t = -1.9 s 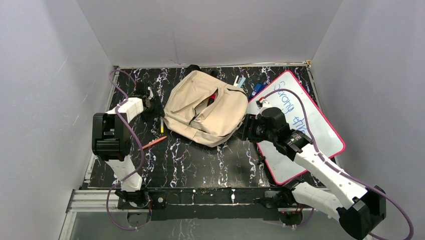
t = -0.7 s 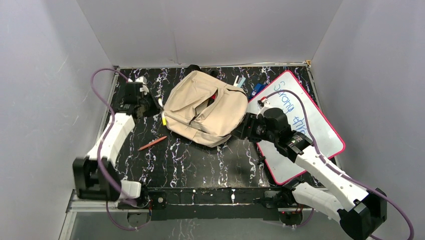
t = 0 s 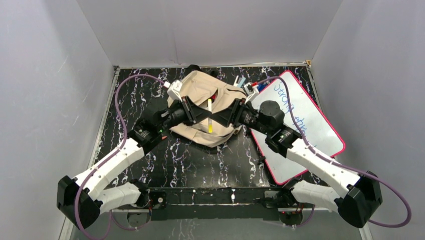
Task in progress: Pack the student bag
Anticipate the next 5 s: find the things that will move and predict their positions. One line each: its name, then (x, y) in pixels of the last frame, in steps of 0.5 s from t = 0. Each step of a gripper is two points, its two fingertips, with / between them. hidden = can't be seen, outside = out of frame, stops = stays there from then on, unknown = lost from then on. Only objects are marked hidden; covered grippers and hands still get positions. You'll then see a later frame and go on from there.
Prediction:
yellow and white highlighter: (210, 116) (212, 115) (212, 115) (213, 116) (222, 118) (228, 124) (230, 128) (230, 130) stops
robot's left gripper: (210, 112)/(210, 112) (213, 112)/(214, 112) (213, 113)/(214, 113) (214, 113)/(214, 113) (207, 113)/(214, 113) (192, 110)/(202, 114) (186, 97)/(197, 101) (193, 99)/(203, 104) (193, 99)/(203, 104) (196, 103)/(204, 108) (194, 103)/(200, 108)
robot's right gripper: (210, 115)/(217, 114) (210, 115)/(214, 114) (210, 117)/(213, 116) (209, 119)/(213, 119) (216, 120)/(217, 120) (226, 127)/(226, 128) (227, 131)/(227, 131) (227, 133)/(228, 133) stops

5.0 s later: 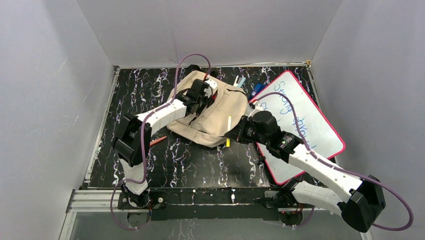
yellow and white highlighter: (228, 131) (224, 129) (217, 121) (210, 114) (202, 106) (201, 105) (201, 108) (201, 104) (202, 100) hidden hidden
robot's right gripper: (226, 135)/(227, 135) (222, 132)/(223, 132) (210, 112)/(210, 113) (204, 107)/(205, 108) (198, 108)/(199, 108) (197, 108)/(197, 108) (199, 113)/(199, 114) (198, 103)/(198, 104) (200, 100)/(201, 100) (197, 94)/(199, 96) (200, 94)/(206, 98)

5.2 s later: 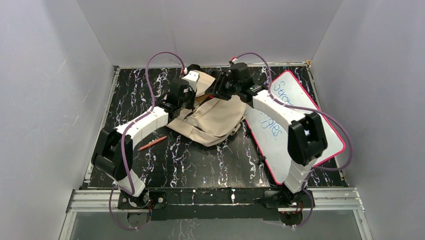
orange pen: (153, 143) (153, 143) (153, 143) (153, 143) (153, 143) (153, 143) (153, 143) (153, 142) (151, 131) (158, 122) (205, 121)
robot's left gripper: (193, 99)/(193, 99) (187, 100)/(195, 102) (158, 135)/(168, 127) (149, 150)/(155, 132) (150, 148)/(153, 131) (154, 146)/(154, 133) (155, 147)/(155, 138) (155, 146)/(155, 141) (155, 145)/(155, 144) (155, 119)/(156, 118) (206, 125)/(207, 125)
robot's right gripper: (206, 91)/(212, 95) (226, 110)/(234, 111) (232, 126)/(240, 128) (234, 130)/(242, 132) (234, 134)/(243, 137) (235, 134)/(243, 137) (235, 134)/(243, 137) (236, 133)/(244, 136) (237, 134)/(245, 137) (235, 135)/(244, 138) (224, 125)/(231, 128)

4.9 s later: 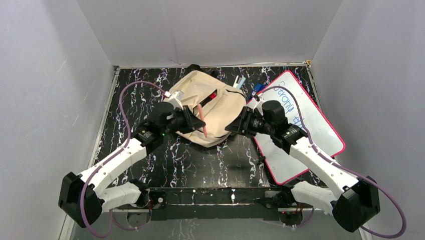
beige backpack: (204, 108) (204, 108) (204, 108) (204, 108) (204, 108) (204, 108) (204, 108) (204, 108) (204, 108) (205, 112) (206, 119)
orange pen: (203, 121) (218, 125) (220, 127) (222, 128) (224, 129) (230, 130) (230, 132) (229, 131) (226, 123) (223, 114) (222, 109)
robot's left gripper: (203, 123)/(203, 123) (218, 128)/(219, 128) (222, 129)/(222, 129) (223, 131)/(223, 131) (216, 125)/(223, 126) (191, 98)/(204, 103) (189, 97)/(198, 105) (191, 97)/(195, 101) (195, 99)/(195, 99) (202, 101)/(202, 101) (207, 107)/(207, 107)
robot's right gripper: (225, 127)/(232, 130) (222, 116)/(227, 117) (220, 119)/(224, 119) (220, 121)/(222, 122) (224, 122)/(225, 123) (230, 124)/(231, 124) (230, 126)/(231, 127) (230, 126)/(231, 126) (229, 120)/(230, 121) (226, 104)/(227, 105) (226, 101)/(227, 102)

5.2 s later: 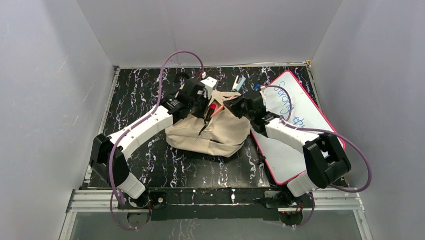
orange pen: (221, 107) (215, 111) (211, 111) hidden hidden hidden hidden hidden hidden hidden hidden
robot's left gripper: (206, 111)/(206, 111) (206, 115)/(206, 115) (206, 115)/(206, 115) (204, 116)/(204, 116) (201, 120)/(203, 121) (191, 125)/(199, 126) (181, 138)/(189, 136) (178, 144)/(186, 140) stops
robot's right gripper: (225, 102)/(226, 103) (216, 108)/(217, 109) (209, 113)/(209, 114) (199, 110)/(204, 114) (206, 108)/(214, 112) (219, 114)/(229, 114) (213, 135)/(218, 126) (199, 150)/(196, 139) (201, 145)/(196, 136) (200, 141)/(198, 138) (199, 138)/(199, 138)

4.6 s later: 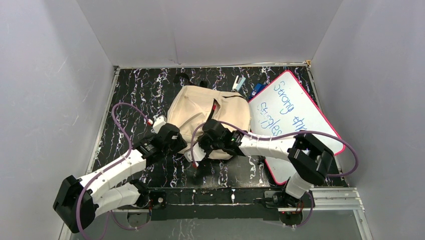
beige backpack: (209, 123) (209, 123) (209, 122) (208, 121) (207, 120) (203, 122) (201, 124) (198, 124) stops
robot's left gripper: (178, 147)/(185, 143) (175, 146)/(185, 141) (181, 143)/(192, 135) (191, 141)/(198, 131) (191, 134)/(191, 134) (183, 135)/(183, 135) (179, 135)/(179, 135) (169, 132)/(169, 132) (166, 125)/(176, 121) (197, 121)/(209, 126) (187, 117)/(200, 123)
robot's right gripper: (199, 139)/(198, 138) (199, 136)/(199, 136) (202, 123)/(202, 123) (202, 122)/(202, 122) (202, 125)/(202, 125) (203, 117)/(203, 117) (208, 108)/(208, 108) (213, 101)/(213, 101) (213, 99)/(213, 99) (209, 103)/(209, 103) (209, 105)/(209, 105)

